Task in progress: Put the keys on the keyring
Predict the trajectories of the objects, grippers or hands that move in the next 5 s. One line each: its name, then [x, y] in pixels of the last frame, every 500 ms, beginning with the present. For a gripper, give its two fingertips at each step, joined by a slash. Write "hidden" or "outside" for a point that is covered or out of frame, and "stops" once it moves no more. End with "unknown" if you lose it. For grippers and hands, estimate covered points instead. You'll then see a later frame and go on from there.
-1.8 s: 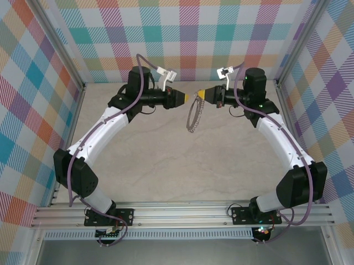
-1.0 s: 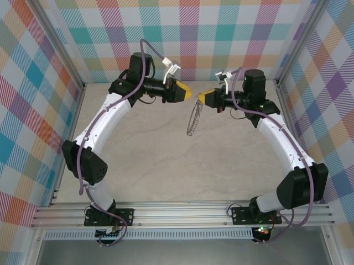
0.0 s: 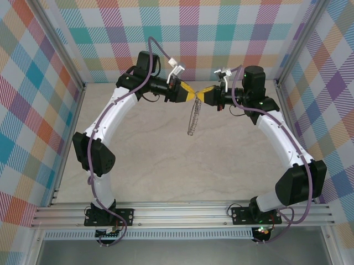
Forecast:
metal key organizer plate: [195, 116] [193, 115] [196, 116] [199, 116] [201, 117] [201, 108] [200, 104] [200, 104] [200, 106] [199, 106] [196, 104]
small keyring with key: [198, 99] [197, 99] [199, 99] [202, 100] [206, 100] [207, 96] [206, 94] [206, 91] [206, 90] [204, 89] [203, 88]
robot's left gripper: [193, 93]/[193, 96] [194, 93]/[194, 95] [196, 94]/[196, 95] [197, 94]/[197, 94] [203, 95]/[203, 96] [203, 89]/[203, 89] [203, 83]/[203, 83] stops
robot's right gripper: [198, 95]/[198, 95] [198, 94]/[198, 94] [197, 94]/[198, 94] [198, 94]/[198, 94] [215, 92]/[217, 89] [215, 104]/[219, 102] [210, 104]/[216, 102] [203, 98]/[209, 95] [203, 95]/[205, 93] [202, 95]/[202, 95] [196, 96]/[196, 96]

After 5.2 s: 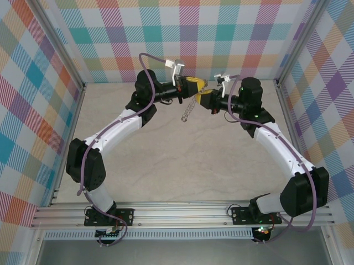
metal key organizer plate: [194, 102] [203, 107] [205, 102] [205, 103] [201, 107] [204, 106] [204, 110] [203, 109] [202, 109] [204, 112] [203, 113]
small keyring with key: [203, 88] [207, 92] [209, 90] [209, 90] [208, 94] stops
robot's left gripper: [204, 83]/[204, 83] [205, 84]/[205, 84] [205, 83]/[205, 84] [205, 84]/[206, 84] [206, 84]/[206, 84] [206, 84]/[206, 84] [206, 84]/[206, 84] [205, 84]/[206, 85] [198, 80]/[200, 85] [200, 86]/[201, 90] [200, 91]/[201, 95]
robot's right gripper: [196, 96]/[196, 96] [206, 107]/[211, 104] [215, 88]/[218, 87] [211, 84]/[212, 83] [209, 85]/[210, 84] [208, 85]/[209, 85] [207, 86]/[207, 85] [207, 86]/[207, 86] [208, 87]/[208, 87] [207, 91]/[207, 90] [206, 91]/[206, 91]

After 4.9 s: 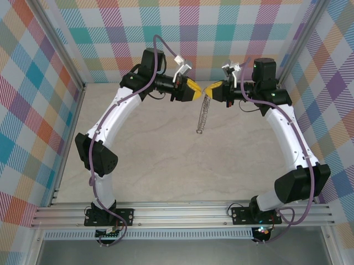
metal key organizer plate: [204, 114] [202, 112] [201, 112] [203, 112] [205, 111] [210, 112] [205, 109] [204, 108] [203, 108] [199, 107] [195, 97]
small keyring with key: [206, 96] [206, 96] [207, 96] [208, 96] [209, 95] [215, 99] [210, 94] [209, 92] [207, 91] [206, 90] [204, 85]
robot's left gripper: [200, 91]/[201, 95] [202, 89]/[202, 93] [205, 90]/[205, 94] [205, 91]/[205, 91] [207, 90]/[207, 90] [211, 92]/[211, 92] [207, 86]/[207, 86] [205, 85]/[205, 86] [204, 84]/[204, 84] [203, 83]/[203, 83] [202, 80]/[202, 80]
robot's right gripper: [206, 91]/[206, 91] [206, 90]/[206, 90] [206, 90]/[206, 90] [207, 89]/[207, 89] [207, 89]/[207, 88] [216, 89]/[219, 84] [220, 97]/[224, 94] [210, 103]/[214, 97] [206, 96]/[209, 92] [203, 96]/[203, 96] [196, 95]/[196, 95]

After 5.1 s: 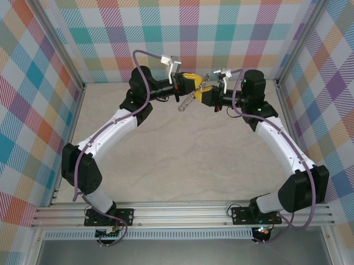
metal key organizer plate: [194, 94] [199, 103] stops
robot's right gripper: [195, 95]/[195, 94] [199, 103]/[202, 99] [210, 90]/[212, 88] [207, 81]/[208, 80] [206, 79]/[206, 78] stops

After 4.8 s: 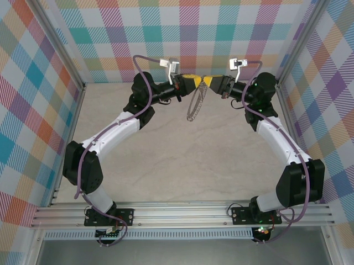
metal key organizer plate: [197, 101] [199, 100] [199, 101] [198, 103] [197, 109] [197, 113] stops
small keyring with key: [202, 88] [204, 88] [204, 88] [203, 90] [203, 96] [203, 100] [204, 100] [204, 101] [204, 101] [204, 100] [204, 97]
robot's left gripper: [201, 79]/[201, 79] [201, 78]/[201, 78] [202, 79]/[202, 79] [200, 78]/[202, 81] [190, 79]/[193, 84] [196, 88]/[197, 92] [200, 91]/[201, 95] [202, 93]/[203, 96] [203, 94]/[203, 96] [203, 95]/[203, 95] [203, 90]/[203, 90]
robot's right gripper: [204, 79]/[205, 79] [205, 79]/[205, 78] [204, 79]/[204, 79] [204, 81]/[204, 81] [205, 90]/[205, 90] [204, 93]/[204, 93] [204, 94]/[204, 93] [203, 93]/[204, 93] [203, 94]/[203, 94] [204, 94]/[204, 94] [206, 91]/[209, 86]

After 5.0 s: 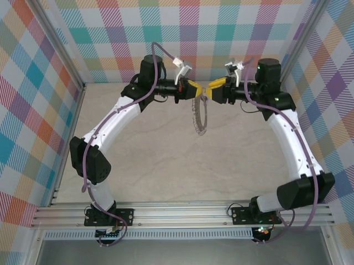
metal key organizer plate: [200, 114] [199, 106] [201, 100] [200, 101] [199, 101] [200, 103] [202, 102] [200, 102] [194, 102] [188, 101] [197, 100]
small keyring with key: [204, 97] [204, 92] [205, 89] [206, 89] [205, 87] [206, 86] [206, 86] [205, 85] [204, 85] [203, 86] [206, 88]
robot's left gripper: [203, 90]/[203, 90] [202, 85]/[202, 85] [202, 81]/[202, 81] [202, 81]/[202, 81] stops
robot's right gripper: [207, 91]/[210, 86] [213, 96]/[219, 92] [208, 100]/[213, 94] [202, 100]/[207, 94] [200, 95]/[205, 90] [200, 94]/[204, 90] [200, 94]/[204, 90] [201, 93]/[201, 92] [197, 93]/[197, 92] [195, 95]/[195, 94] [193, 107]/[197, 102]

